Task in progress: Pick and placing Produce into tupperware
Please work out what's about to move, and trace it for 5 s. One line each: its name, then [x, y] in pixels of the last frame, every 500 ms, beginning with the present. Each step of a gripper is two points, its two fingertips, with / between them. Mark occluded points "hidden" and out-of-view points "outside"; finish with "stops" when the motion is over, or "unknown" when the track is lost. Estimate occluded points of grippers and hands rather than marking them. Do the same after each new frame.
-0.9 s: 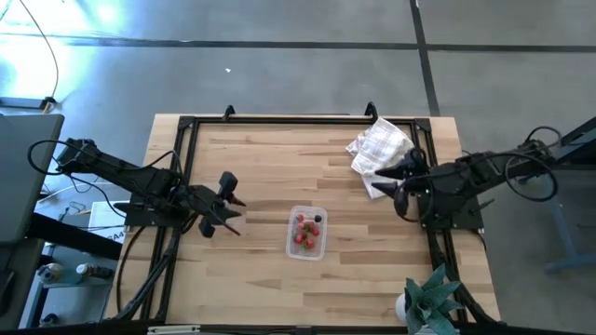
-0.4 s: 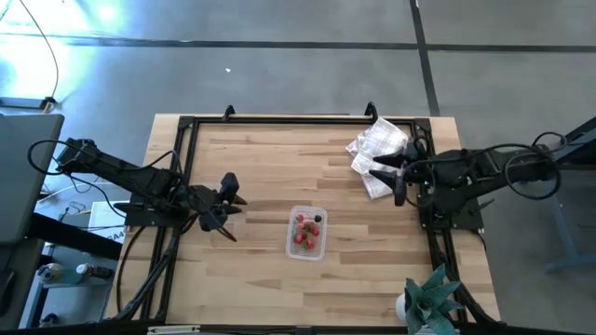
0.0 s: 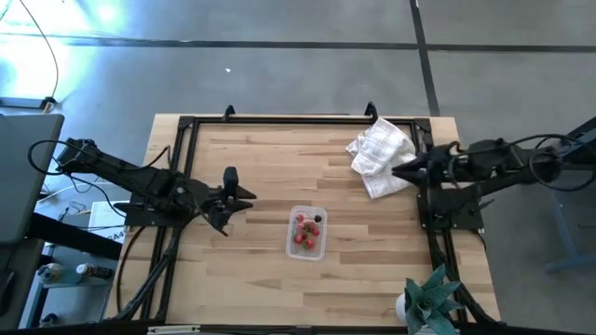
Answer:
robot's left gripper: [255, 198]/[252, 205] [249, 172]/[249, 184] [233, 181]/[231, 192] [208, 170]/[207, 182] [199, 166]/[199, 177] [216, 178]/[216, 189] [220, 180]/[219, 191] [225, 181]/[224, 191] [230, 181]/[230, 192] [221, 175]/[222, 185] [221, 180]/[221, 190]
robot's right gripper: [392, 172]/[392, 170] [414, 167]/[414, 167] [415, 170]/[415, 170] [432, 168]/[432, 168] [421, 178]/[421, 178] [417, 185]/[417, 185] [400, 196]/[400, 196] [391, 201]/[391, 201] [389, 203]/[389, 203] stops

